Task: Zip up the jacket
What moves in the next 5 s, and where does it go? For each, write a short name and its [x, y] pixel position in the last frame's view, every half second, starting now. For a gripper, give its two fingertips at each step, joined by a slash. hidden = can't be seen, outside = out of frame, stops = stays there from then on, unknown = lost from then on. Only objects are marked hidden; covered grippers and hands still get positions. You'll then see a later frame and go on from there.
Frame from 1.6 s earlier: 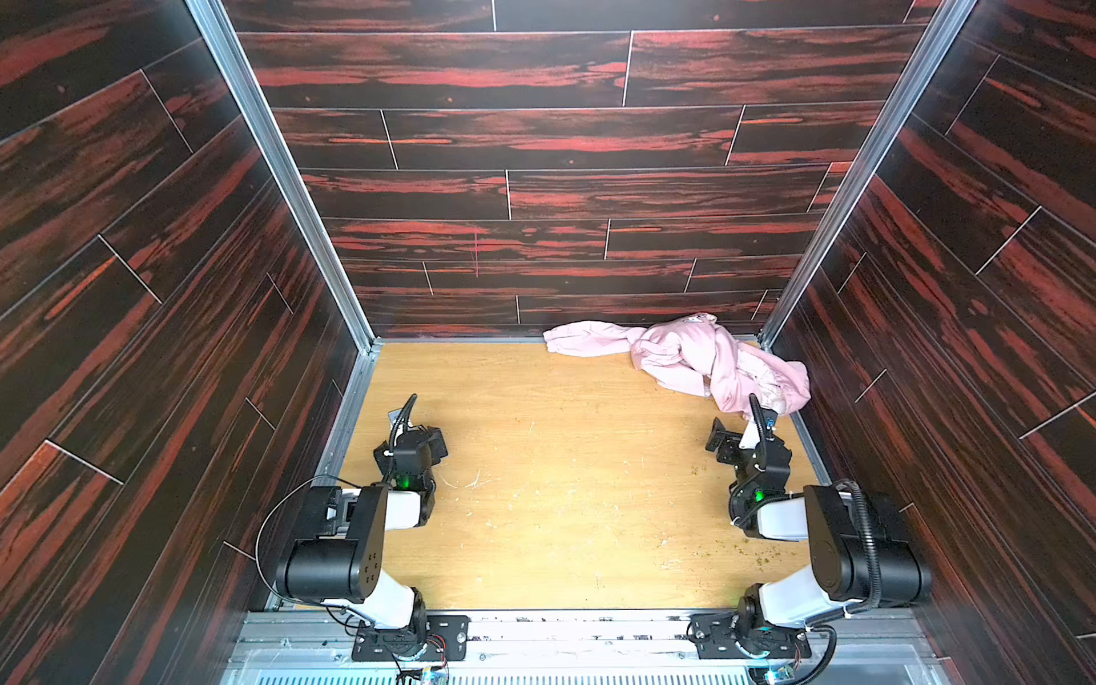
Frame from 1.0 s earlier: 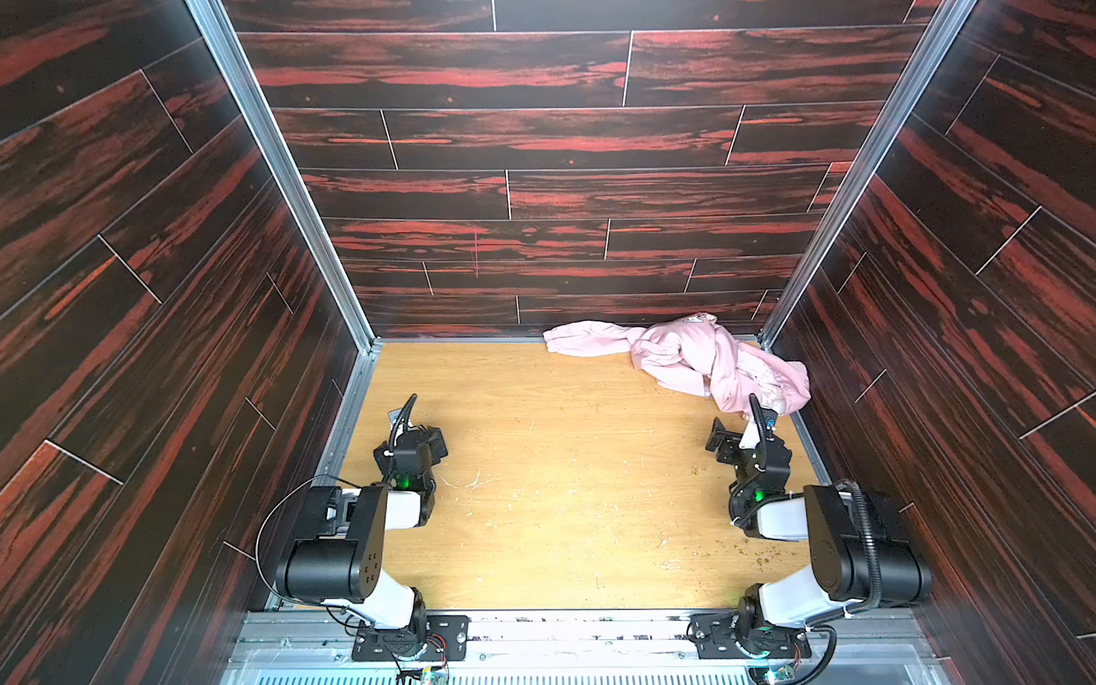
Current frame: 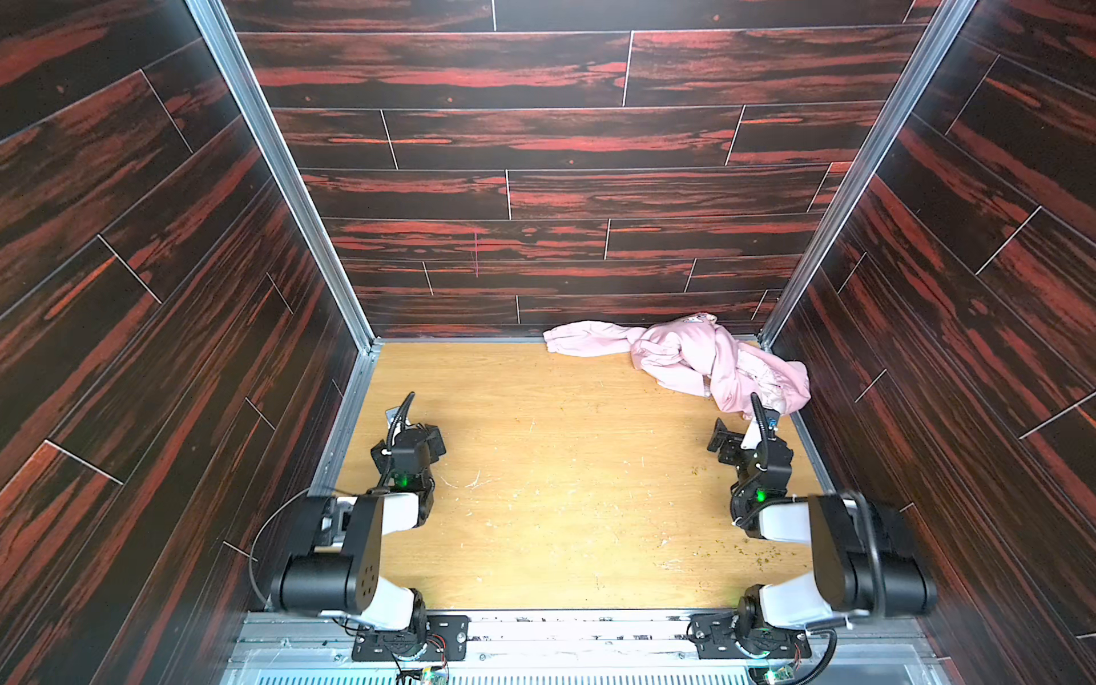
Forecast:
pink jacket: [697, 358] [697, 358] [697, 358] [697, 358] [697, 358] [675, 363] [609, 397] [550, 437] [538, 445] stops
left gripper: [440, 449]/[389, 456] [451, 415]/[414, 437] [470, 385]/[443, 419] [538, 382]/[507, 402] [533, 388]/[500, 410] [518, 390]/[482, 415] [511, 391]/[476, 413] [517, 396]/[483, 411] [549, 381]/[510, 389] [568, 380]/[538, 386] [583, 384]/[565, 388]
right gripper: [711, 447]/[752, 456] [713, 394]/[748, 413] [713, 346]/[742, 375] [692, 334]/[719, 365] [685, 335]/[702, 356] [656, 349]/[662, 357] [620, 359]/[636, 369] [613, 361]/[650, 383] [615, 419]/[647, 438] [618, 447]/[643, 462] [625, 457]/[643, 471]

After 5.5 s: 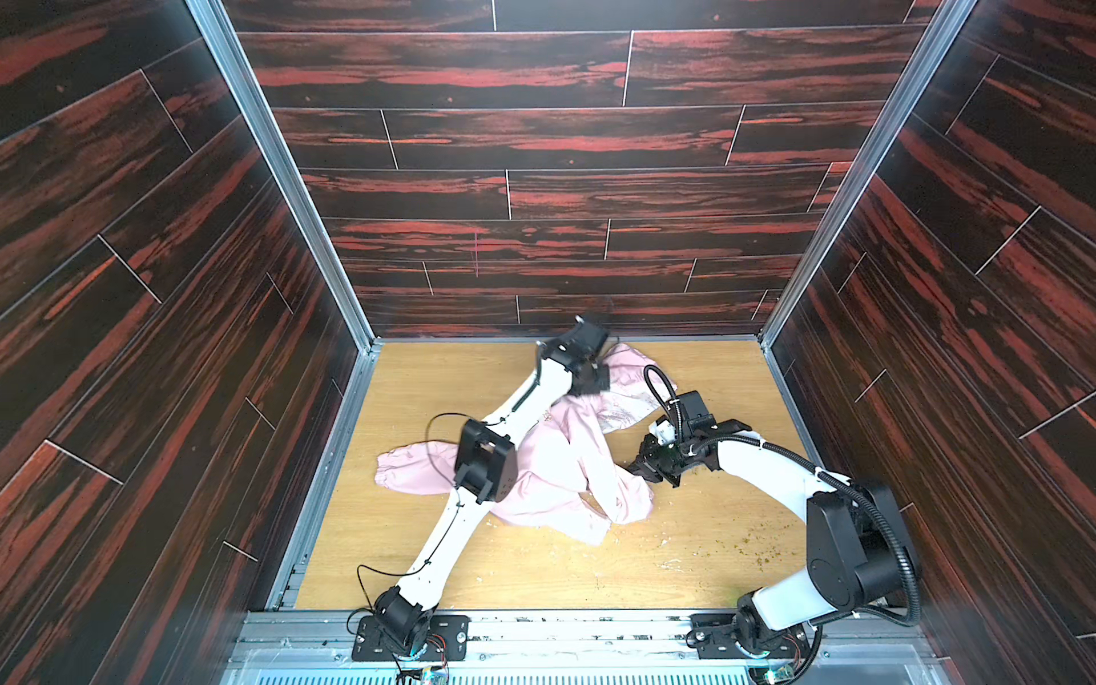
pink jacket: [543, 449] [554, 376] [561, 368] [512, 407] [497, 419] [493, 420] [491, 420] [485, 404] [492, 423] [496, 427] [498, 430]
left gripper: [598, 389]/[591, 390] [553, 253]/[549, 256] [527, 241]/[525, 246] [485, 302]/[482, 306] [464, 336]/[460, 339] [459, 342]/[455, 346] [459, 337]/[455, 341] [466, 303]/[462, 307] [466, 318]/[463, 321] [460, 333]/[457, 336] [461, 349]/[449, 360]
right gripper: [632, 468]/[644, 479] [659, 383]/[664, 390] [629, 377]/[634, 384] [568, 438]/[584, 445] [585, 433]/[611, 445] [577, 438]/[601, 454] [579, 444]/[584, 449] [539, 473]/[545, 478] [551, 465]/[579, 469] [581, 418]/[606, 433] [574, 422]/[590, 434]

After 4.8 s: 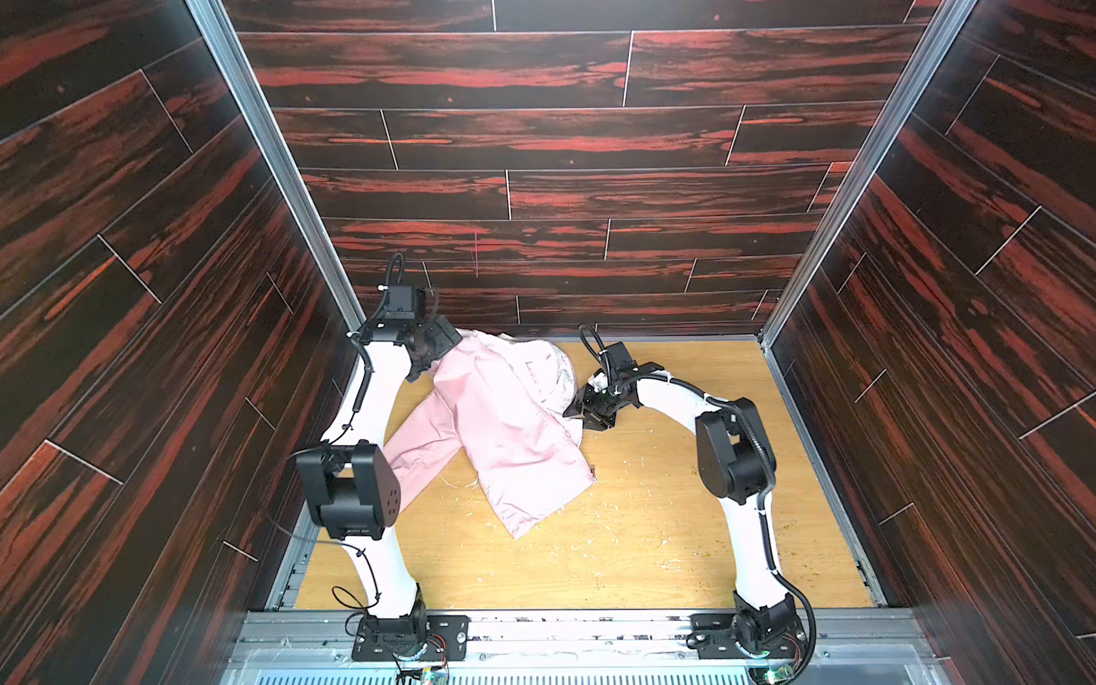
pink jacket: [497, 428] [502, 433] [550, 449] [554, 455] [559, 454] [558, 449] [547, 434] [543, 426] stops
left gripper: [457, 342]/[454, 346] [468, 363]/[440, 389] [495, 370]/[468, 396] [490, 371]/[455, 403] [494, 427]/[460, 456] [491, 461]/[461, 487] [481, 428]/[445, 457] [496, 421]/[452, 450] [577, 460]/[543, 468] [650, 498]/[624, 485] [607, 492]/[594, 485]
right gripper: [567, 413]/[589, 428] [587, 442]/[592, 445] [632, 445]/[637, 450] [618, 465]/[631, 472] [627, 441]/[650, 455] [635, 419]/[666, 439] [639, 418]/[668, 438] [647, 422]/[672, 442] [672, 436]/[692, 456] [694, 448]/[710, 470] [671, 439]/[689, 464]

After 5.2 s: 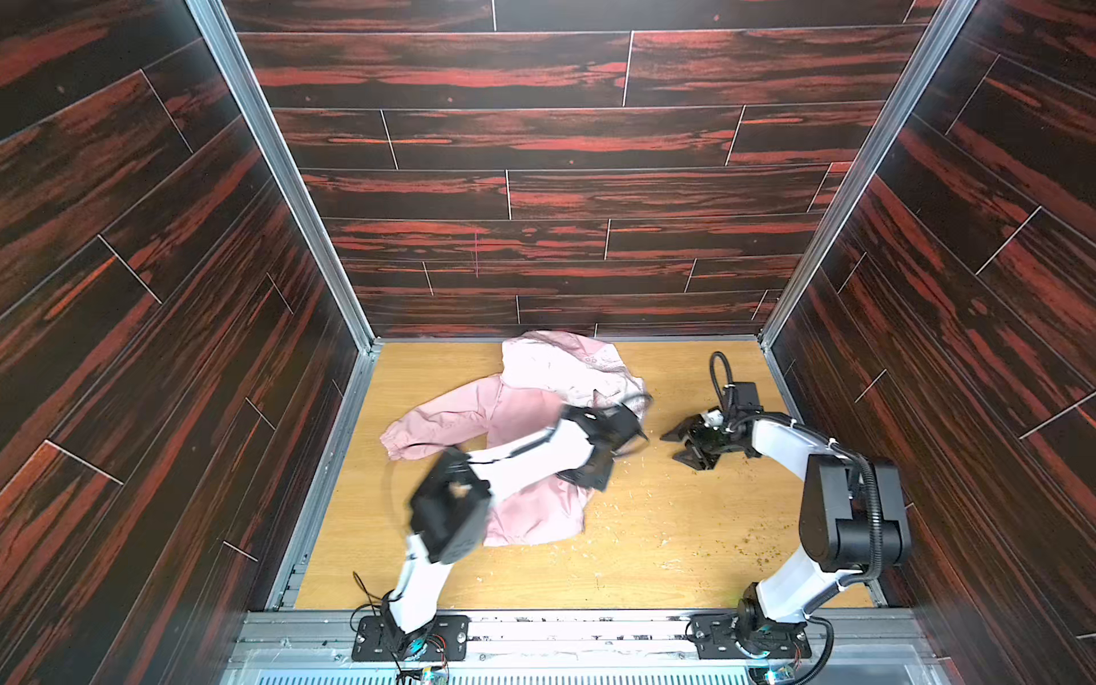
pink jacket: [538, 426] [538, 426] [524, 427] [521, 430] [547, 437] [570, 437] [566, 437] stops
left gripper: [592, 486]/[584, 483] [550, 454]/[545, 457] [516, 457]/[510, 460] [487, 462]/[475, 467] [500, 477]/[462, 482] [584, 490]/[546, 480] [661, 540]/[628, 518] [669, 561]/[641, 537] [661, 545]/[637, 527] [655, 510]/[637, 501] [640, 466]/[632, 463]
right gripper: [663, 437]/[680, 461] [625, 411]/[642, 435] [616, 412]/[625, 425] [620, 411]/[624, 418] [658, 400]/[663, 409] [677, 387]/[691, 405] [739, 410]/[754, 434] [749, 420]/[766, 446] [743, 424]/[757, 450] [723, 424]/[735, 451] [676, 409]/[686, 438]

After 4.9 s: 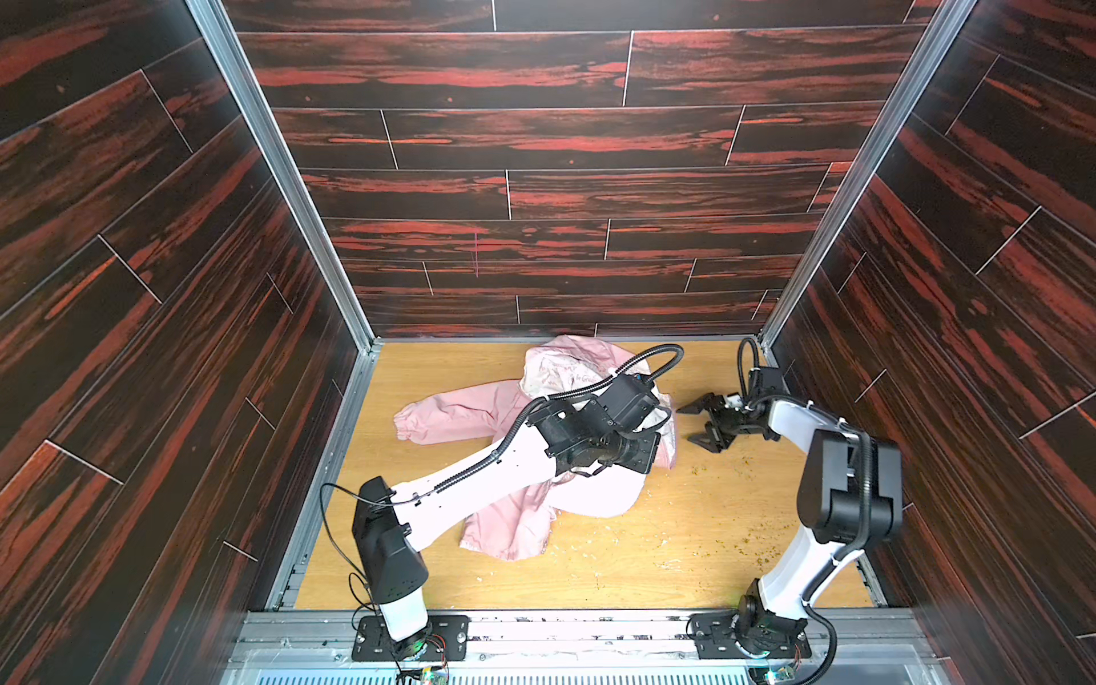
left gripper: [646, 469]/[637, 466] [616, 452]/[610, 450] [606, 442]/[599, 441] [596, 433]/[589, 433] [601, 453]/[588, 452] [616, 491]/[593, 489] [603, 509]/[572, 507] [571, 511]/[535, 513] [572, 515]/[530, 514] [574, 522]/[530, 519] [563, 545]/[522, 533]
right gripper: [678, 409]/[688, 438] [668, 408]/[678, 435] [663, 415]/[674, 444] [656, 418]/[665, 441] [656, 392]/[663, 407] [662, 346]/[667, 353] [643, 333]/[650, 343] [608, 342]/[621, 361] [626, 380]/[649, 400] [615, 473]/[644, 491] [608, 474]/[630, 490]

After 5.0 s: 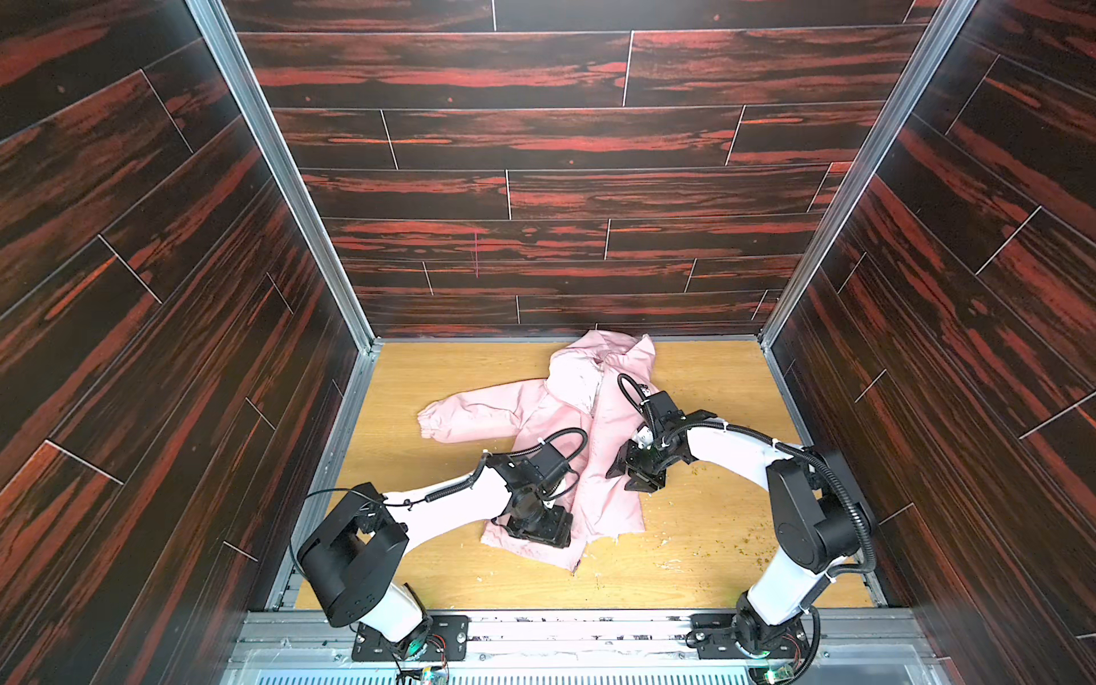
left gripper: [563, 545]/[522, 533] [555, 551]/[521, 539] [534, 534]/[522, 531] [521, 490]/[515, 491] [530, 469]/[527, 472] [539, 449]/[538, 452] [548, 446]/[546, 449] [557, 442]/[555, 446] [550, 430]/[537, 446] [542, 433]/[521, 458] [557, 442]/[536, 470]
right gripper: [608, 474]/[630, 490] [610, 479]/[627, 491] [611, 485]/[627, 497] [611, 485]/[627, 497] [618, 462]/[640, 479] [625, 440]/[652, 461] [596, 439]/[617, 457] [567, 437]/[582, 453] [558, 431]/[566, 439] [554, 428]/[557, 432] [551, 428]/[555, 432]

